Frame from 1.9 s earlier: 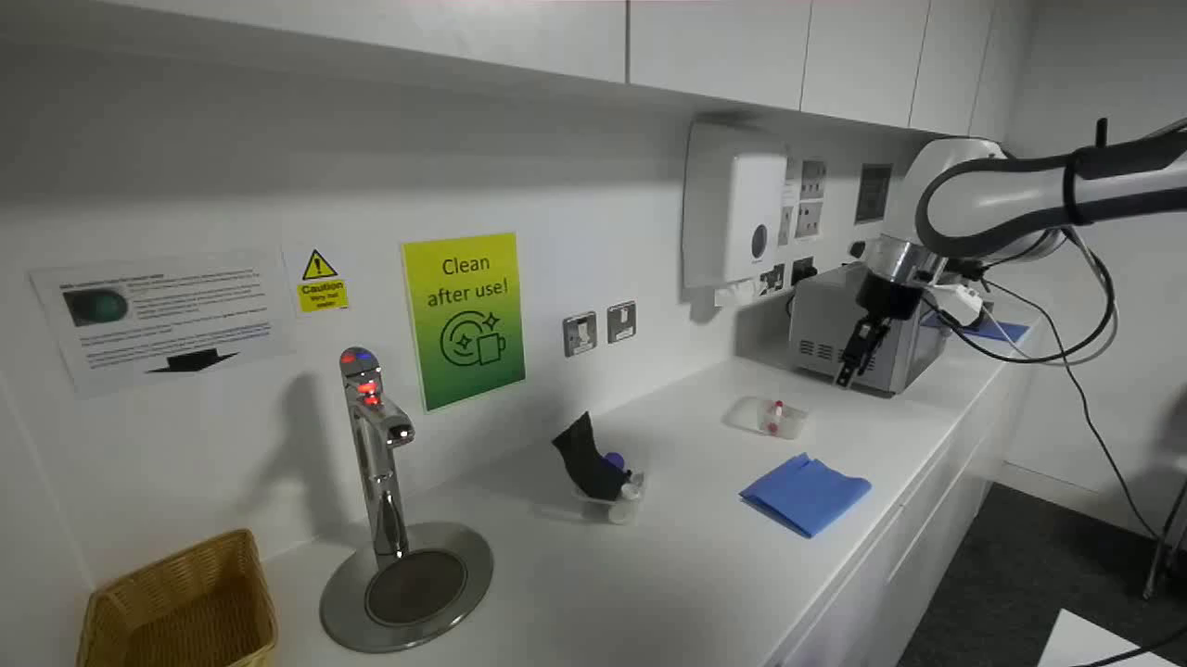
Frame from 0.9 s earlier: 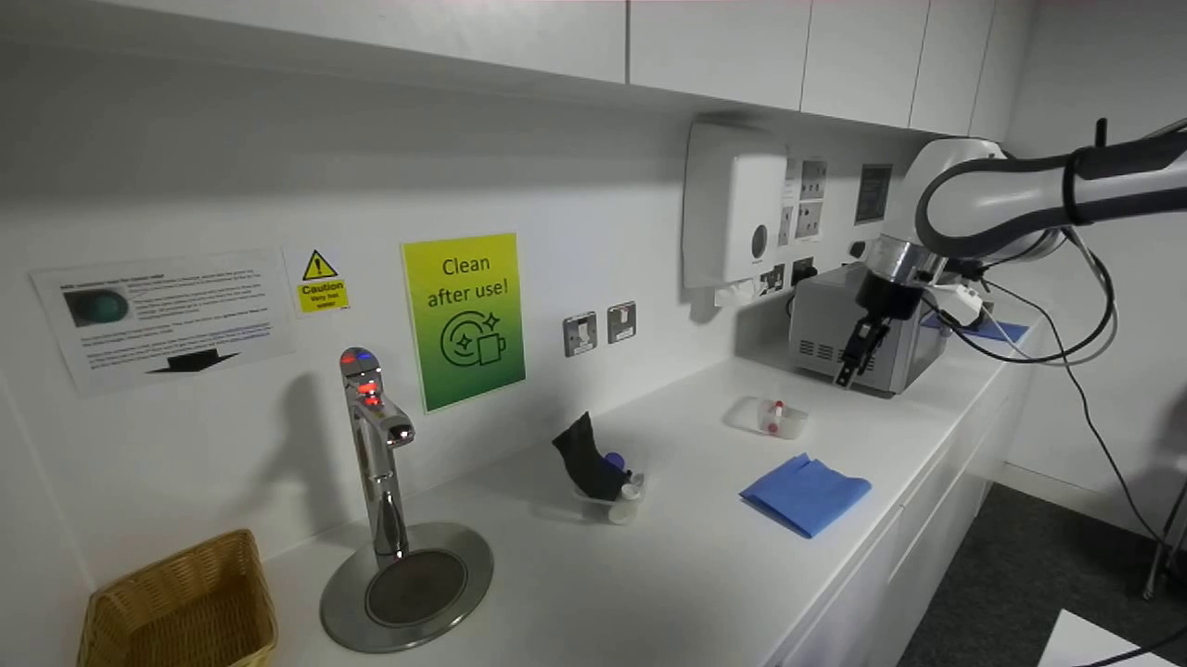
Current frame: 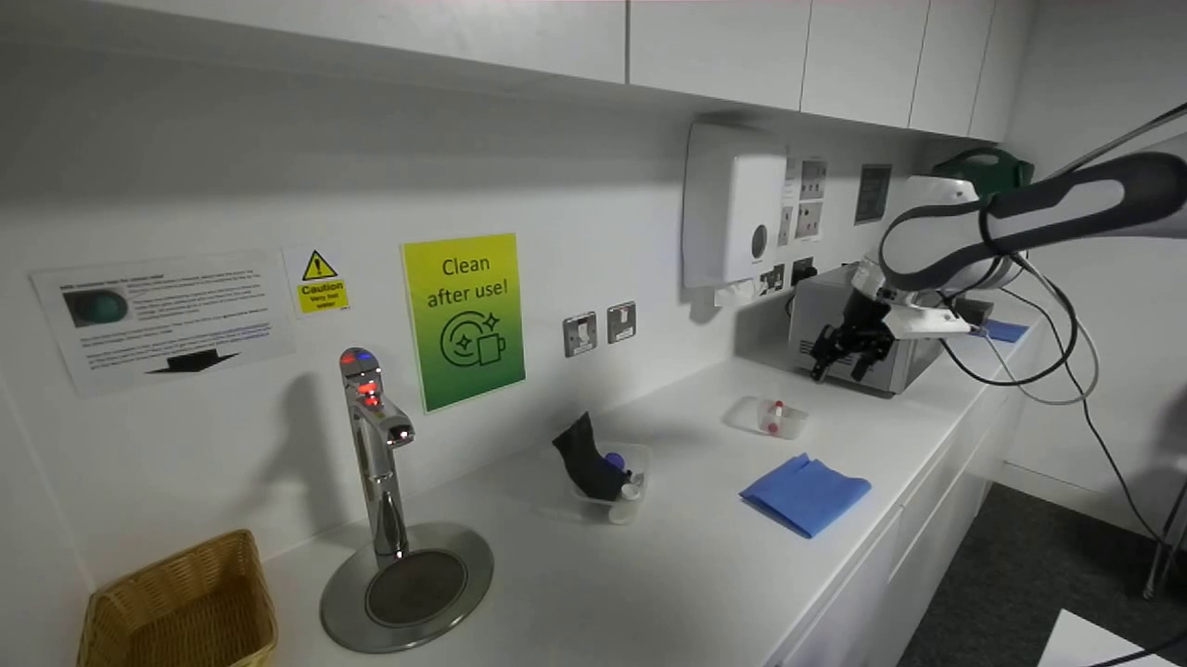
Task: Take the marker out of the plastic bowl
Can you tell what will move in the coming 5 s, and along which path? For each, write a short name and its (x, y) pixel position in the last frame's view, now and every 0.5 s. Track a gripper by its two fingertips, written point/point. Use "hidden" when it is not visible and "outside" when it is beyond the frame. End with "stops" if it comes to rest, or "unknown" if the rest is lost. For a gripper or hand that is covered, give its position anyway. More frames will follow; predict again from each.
gripper: (854, 378)/(817, 382) (863, 383)/(818, 380) (862, 383)/(817, 379) (867, 390)/(819, 379) (850, 378)/(807, 363) (835, 385)/(794, 371) (826, 388)/(785, 376) (821, 390)/(780, 380) (820, 395)/(779, 385) (814, 409)/(774, 400) (809, 411)/(776, 403)

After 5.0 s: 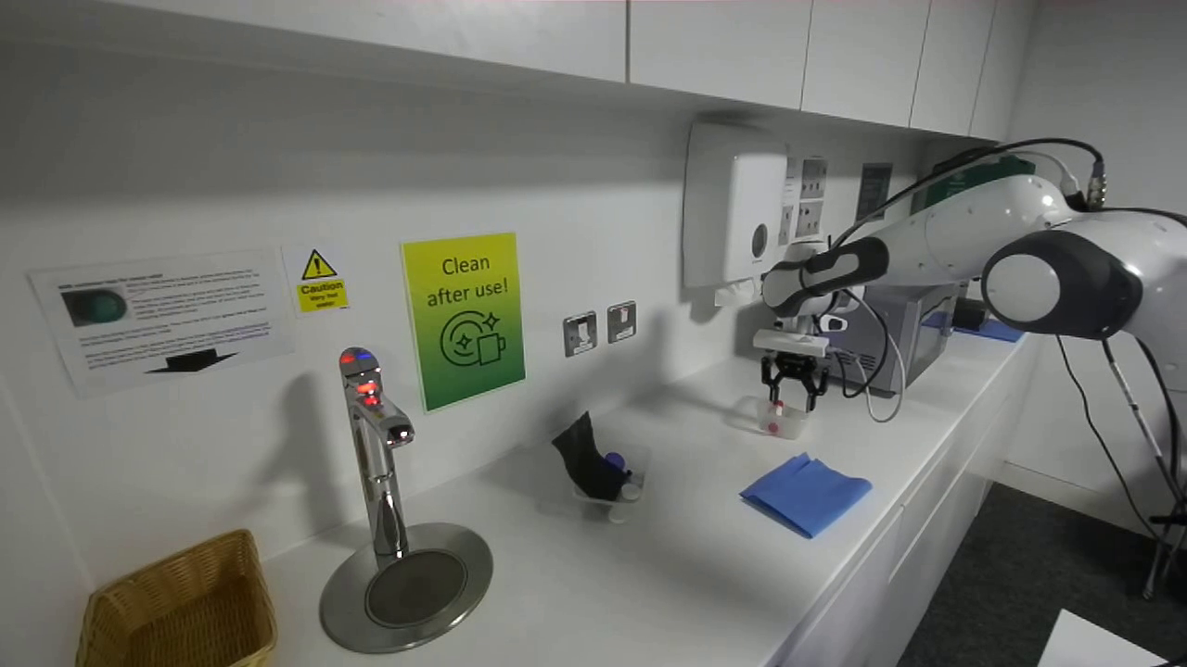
red and white marker: (775, 417) (775, 417) (775, 417) (775, 417) (775, 417) (775, 417) (776, 417) (777, 417) (775, 409) (771, 397) (764, 390)
gripper: (809, 411)/(776, 403) (798, 412)/(786, 410) (802, 415)/(780, 411) (795, 418)/(773, 413) (795, 418)/(770, 413) (794, 421)/(769, 416) (787, 423)/(774, 421) (784, 422)/(775, 421) (782, 414)/(773, 412) (778, 404)/(769, 402) (775, 396)/(765, 394)

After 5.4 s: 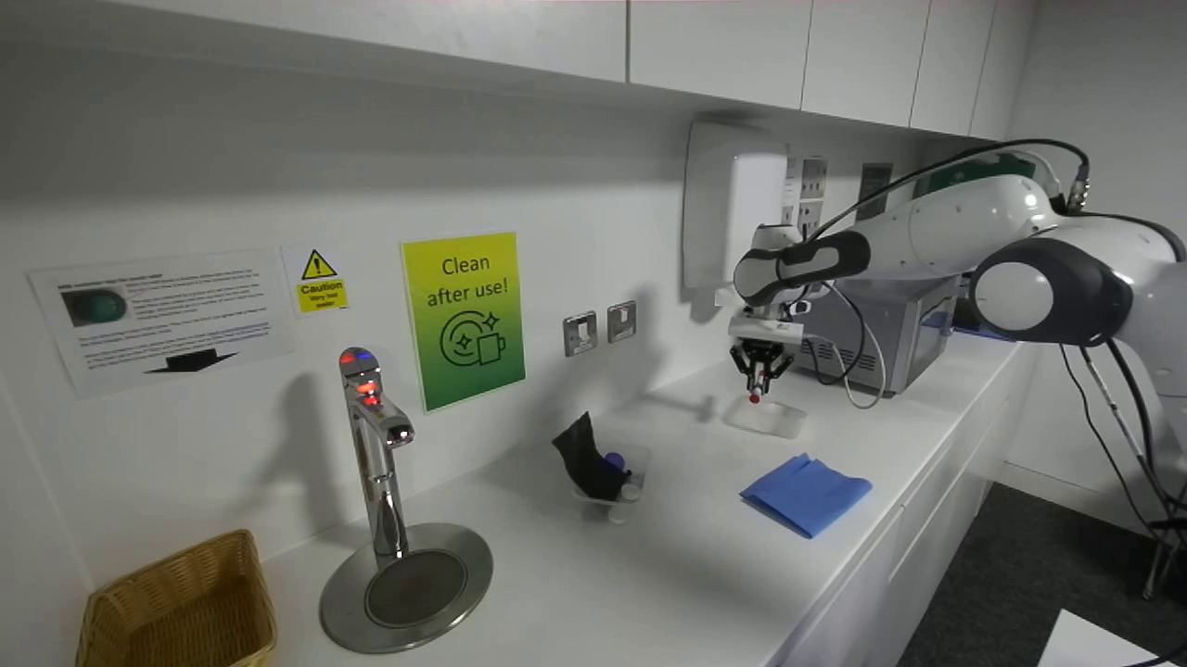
red and white marker: (757, 387) (744, 400) (744, 426) (739, 440) (743, 444) (754, 450) (755, 455) (747, 452) (739, 449) stops
gripper: (762, 393)/(753, 392) (747, 404)/(737, 403) (750, 436)/(739, 435) (745, 453)/(735, 451) (744, 453)/(735, 450) (754, 458)/(746, 455) (756, 463)/(748, 460) (748, 459)/(740, 456) (737, 457)/(729, 453) stops

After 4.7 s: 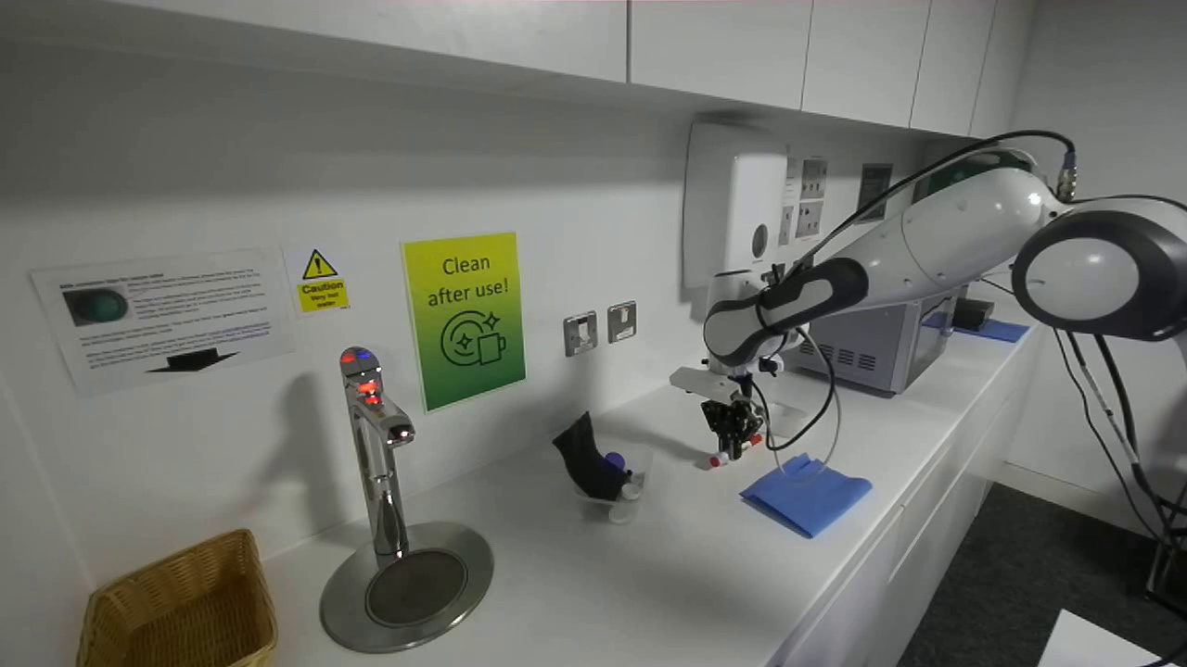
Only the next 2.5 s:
gripper: (734, 459)/(726, 455) (735, 464)/(727, 460) (737, 465)/(726, 460) (748, 463)/(718, 450) (755, 424)/(718, 408) (768, 425)/(726, 412)

